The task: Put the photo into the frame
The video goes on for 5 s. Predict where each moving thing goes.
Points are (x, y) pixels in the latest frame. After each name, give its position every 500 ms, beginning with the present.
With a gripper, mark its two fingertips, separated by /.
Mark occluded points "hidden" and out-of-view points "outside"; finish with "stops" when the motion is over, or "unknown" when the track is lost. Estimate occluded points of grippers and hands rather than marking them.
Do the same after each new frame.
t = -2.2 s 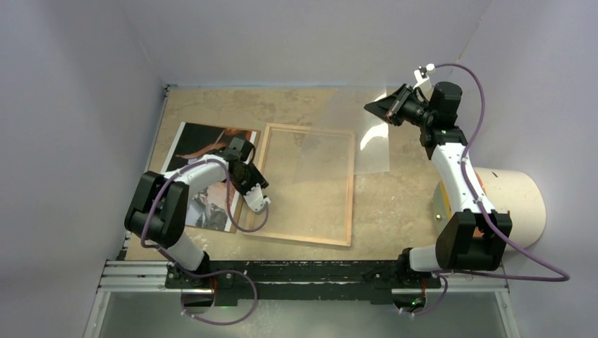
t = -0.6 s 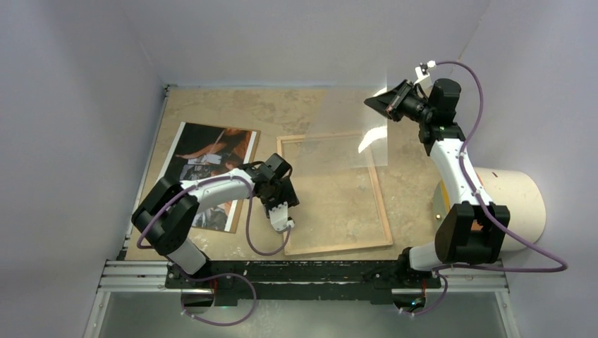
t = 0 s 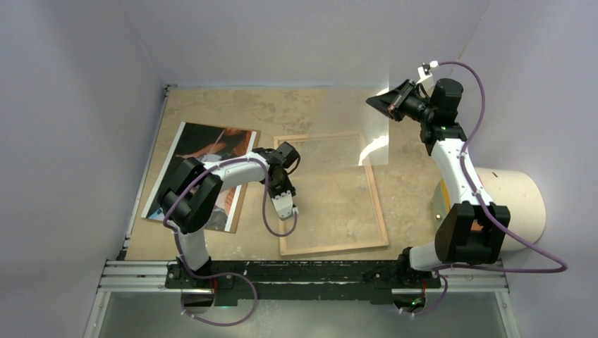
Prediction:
wooden picture frame: (326, 190) (317, 176) (324, 174) (322, 178) (315, 186) stops
clear plastic sheet: (348, 123) (349, 121) (350, 120) (350, 119) (349, 120) (324, 129) (289, 148) (303, 187) (298, 190) (291, 189) (291, 189)
robot's left gripper: (282, 183)/(275, 186) (277, 190)/(273, 195) (296, 200)/(296, 207) (299, 214)/(300, 222) (288, 216)/(292, 235) (265, 151)/(276, 172) (206, 121)/(226, 137) (214, 163)/(229, 179) (219, 167)/(232, 185) (219, 184)/(225, 204) (211, 187)/(218, 208)
robot's right gripper: (369, 100)/(369, 100) (369, 98)/(369, 98) (370, 97)/(370, 97) (370, 96)/(370, 96) (369, 98)/(369, 98) (347, 96)/(347, 96) (308, 134)/(308, 134) (304, 177)/(318, 187) (328, 149)/(350, 157) (313, 113)/(329, 115) (315, 134)/(326, 137)

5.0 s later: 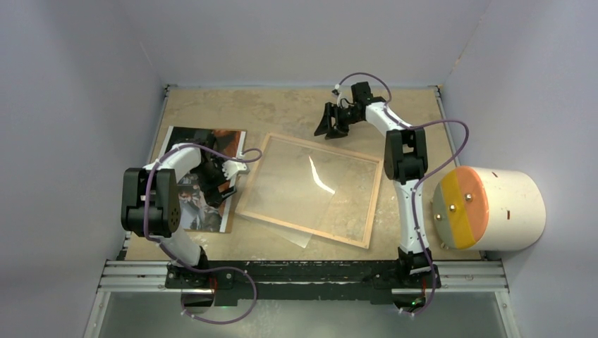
clear plastic sheet: (291, 189) (293, 185) (293, 186) (292, 197) (299, 195) (305, 192) (300, 199) (297, 203) (294, 204) (290, 204) (295, 195)
robot's left gripper: (210, 186)/(218, 207) (210, 184)/(219, 205) (210, 184)/(219, 205) (211, 183)/(220, 204) (196, 141)/(213, 161) (203, 167)/(218, 186) (207, 174)/(221, 192) (209, 174)/(223, 192) (212, 171)/(226, 189) stops
robot's right gripper: (315, 135)/(325, 138) (319, 134)/(322, 135) (314, 140)/(318, 141) (319, 145)/(319, 145) (342, 147)/(342, 147) (348, 181)/(351, 184) (335, 192)/(347, 200) (329, 192)/(340, 201) (327, 195)/(332, 204) (322, 191)/(325, 194) (321, 198)/(321, 198)

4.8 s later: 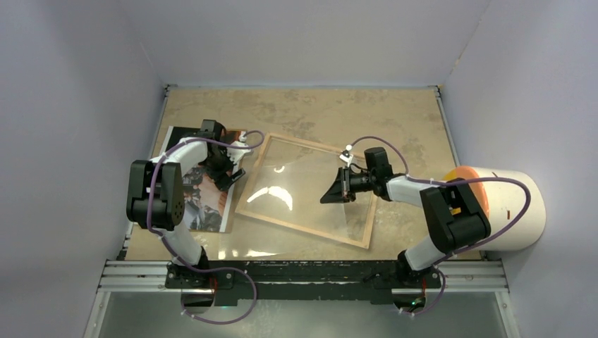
clear plastic sheet: (290, 204) (307, 179) (309, 181) (310, 183) (311, 185) (313, 187) (313, 187) (313, 186) (314, 182) (315, 177) (312, 171)
robot's left gripper: (214, 171)/(227, 190) (209, 135)/(227, 154) (228, 153)/(242, 170) (231, 160)/(245, 177) (232, 162)/(245, 178) (232, 165)/(245, 181) stops
robot's right gripper: (320, 200)/(320, 200) (337, 182)/(337, 182) (343, 187)/(343, 187) (345, 182)/(345, 182) (347, 181)/(347, 181) (349, 183)/(349, 183) (350, 182)/(350, 182) (350, 182)/(350, 182) (349, 179)/(349, 179) (349, 173)/(349, 173) (342, 172)/(342, 172)

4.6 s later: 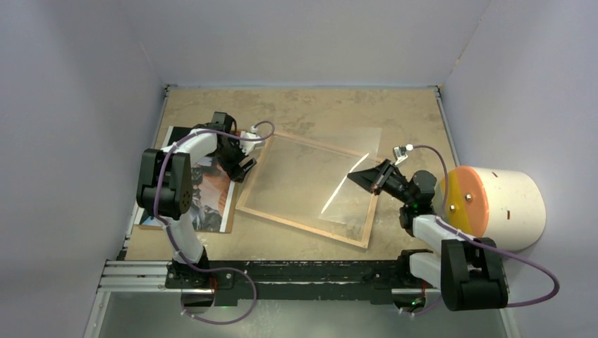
clear plastic sheet: (315, 176) (311, 170) (307, 163) (302, 157) (302, 158) (300, 160) (299, 160) stops
robot's left gripper: (232, 166)/(243, 181) (234, 168)/(243, 181) (238, 174)/(243, 183) (239, 177)/(243, 184) (238, 178)/(242, 184) (238, 179)/(242, 184) (237, 178)/(241, 184) (235, 177)/(239, 182) (233, 174)/(237, 179) stops
robot's right gripper: (348, 173)/(348, 173) (340, 170)/(340, 170) (331, 161)/(331, 161) (326, 155)/(326, 155) (326, 153)/(326, 153) (319, 155)/(319, 155) (319, 157)/(319, 157) (321, 163)/(321, 163) (318, 161)/(318, 161) (314, 157)/(314, 157) (312, 160)/(312, 160)

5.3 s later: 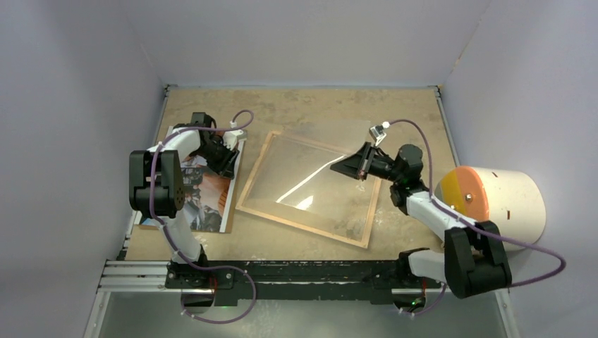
clear plastic sheet: (306, 172) (308, 176) (311, 183) (310, 184) (306, 172) (308, 154) (307, 157) (303, 174) (302, 186) (305, 187) (307, 188)
robot's left gripper: (229, 173)/(234, 177) (229, 173)/(234, 177) (235, 175)/(239, 179) (235, 174)/(240, 179) (237, 175)/(241, 178) (214, 153)/(223, 157) (210, 154)/(220, 158) (213, 157)/(223, 161) (231, 166)/(240, 172) stops
robot's right gripper: (330, 166)/(330, 166) (339, 176)/(339, 176) (345, 182)/(345, 182) (345, 181)/(345, 181) (338, 172)/(338, 172) (323, 139)/(323, 139) (326, 168)/(326, 168) (328, 175)/(328, 175) (332, 190)/(332, 190) (338, 187)/(338, 187) (342, 185)/(342, 185)

